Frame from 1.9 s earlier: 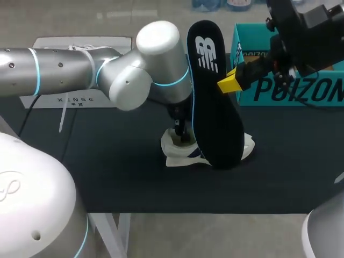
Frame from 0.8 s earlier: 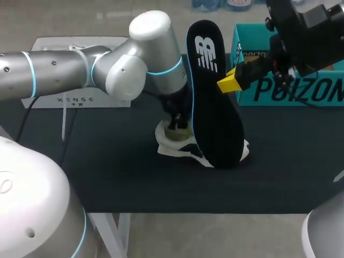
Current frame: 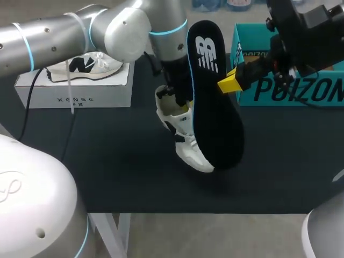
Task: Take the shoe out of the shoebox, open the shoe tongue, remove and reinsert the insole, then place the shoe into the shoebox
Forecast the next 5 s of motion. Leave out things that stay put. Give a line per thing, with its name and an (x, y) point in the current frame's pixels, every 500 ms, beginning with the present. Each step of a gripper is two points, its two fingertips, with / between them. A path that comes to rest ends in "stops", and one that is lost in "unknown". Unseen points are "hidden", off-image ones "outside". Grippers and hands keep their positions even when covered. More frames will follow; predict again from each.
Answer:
white sneaker: (190, 131) (189, 145) (197, 145) (204, 141) (202, 144) stops
robot's left gripper: (188, 109)/(186, 110) (196, 122)/(194, 123) (208, 125)/(207, 125) (215, 122)/(213, 123) (211, 127)/(210, 127) (209, 132)/(207, 132) (227, 108)/(206, 116) (200, 81)/(180, 100) (180, 74)/(170, 101) (187, 74)/(185, 102) (188, 75)/(187, 103)

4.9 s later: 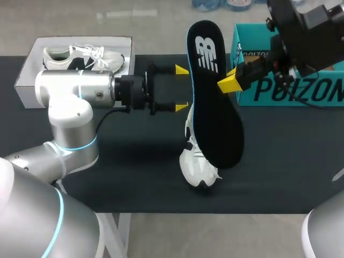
black and blue insole: (214, 97) (214, 97) (249, 85) (255, 89) (244, 88) (233, 91) (223, 94) (217, 94) (212, 91) (211, 94) (211, 94)
robot's left gripper: (188, 75)/(188, 103) (188, 75)/(187, 103) (188, 75)/(187, 103) (188, 75)/(187, 103) (193, 73)/(192, 101) (201, 73)/(198, 99) (211, 76)/(205, 101) (216, 79)/(210, 103) (211, 82)/(205, 105) (207, 92)/(205, 101) (206, 95)/(205, 96)
robot's right gripper: (221, 88)/(221, 88) (221, 88)/(221, 88) (255, 74)/(255, 74) (264, 74)/(264, 74) (246, 72)/(246, 73) (236, 76)/(236, 76) (223, 80)/(223, 80) (219, 78)/(220, 79) (212, 75)/(213, 75) (213, 78)/(213, 79) (212, 79)/(213, 82)

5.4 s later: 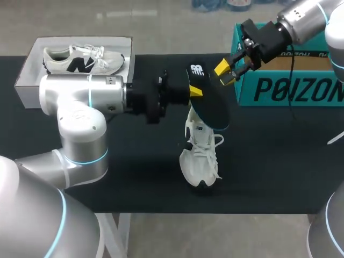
black and blue insole: (207, 97) (197, 95) (200, 97) (203, 99) (203, 99) (203, 98) (201, 95) (199, 89) (199, 81) (200, 80) (199, 78)
robot's left gripper: (201, 95)/(201, 96) (192, 92)/(192, 93) (196, 94)/(195, 95) (198, 95)/(198, 96) (198, 96)/(197, 97) (198, 96)/(197, 97) (198, 91)/(198, 93) (194, 88)/(194, 90) (195, 85)/(195, 87) (194, 81)/(194, 82) (197, 83)/(197, 83)
robot's right gripper: (217, 73)/(222, 82) (256, 67)/(258, 70) (262, 86)/(272, 79) (248, 91)/(267, 72) (250, 93)/(269, 74) stops

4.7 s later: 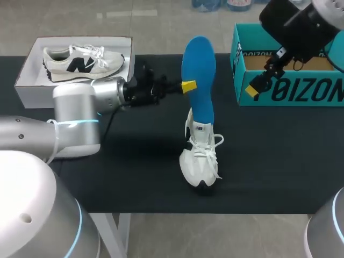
black and blue insole: (200, 80) (198, 78) (196, 78) (196, 77) (196, 76) (196, 76) (196, 76) (195, 77) (191, 79) stops
robot's left gripper: (196, 84)/(196, 84) (194, 80)/(194, 80) (193, 79)/(193, 78) (192, 75)/(192, 75) (192, 75)/(192, 75) (192, 75)/(192, 75) (192, 75)/(192, 75) (193, 75)/(193, 75) (185, 86)/(185, 86) stops
robot's right gripper: (250, 94)/(269, 74) (250, 94)/(269, 74) (250, 94)/(269, 74) (250, 93)/(269, 74) (245, 92)/(265, 72) (224, 101)/(246, 77) stops

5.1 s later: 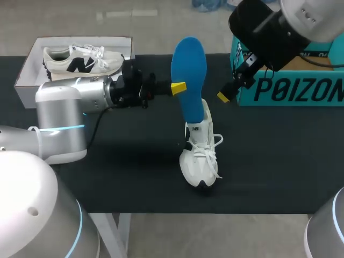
black and blue insole: (190, 80) (190, 87) (191, 95) (191, 100) (192, 108) (191, 115) (190, 118) (189, 111) (189, 101) (188, 98) (192, 95)
robot's left gripper: (186, 85)/(186, 85) (186, 94)/(186, 95) (186, 104)/(186, 106) (186, 104)/(186, 106) (189, 107)/(188, 108) (183, 116)/(183, 117) (185, 115)/(184, 116) (185, 113)/(184, 114) (183, 102)/(183, 103) (182, 102)/(181, 102) (188, 98)/(188, 98)

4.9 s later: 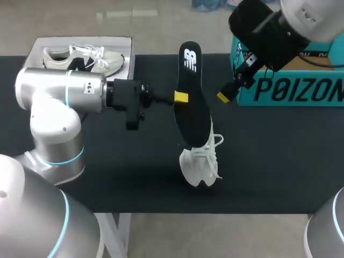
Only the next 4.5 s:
robot's right gripper: (222, 99)/(244, 76) (222, 99)/(244, 76) (222, 99)/(244, 76) (226, 98)/(244, 85) (222, 101)/(231, 95) (213, 106)/(221, 102) (208, 102)/(215, 99) (201, 100)/(208, 98) (195, 100)/(202, 98) (196, 100)/(202, 98)

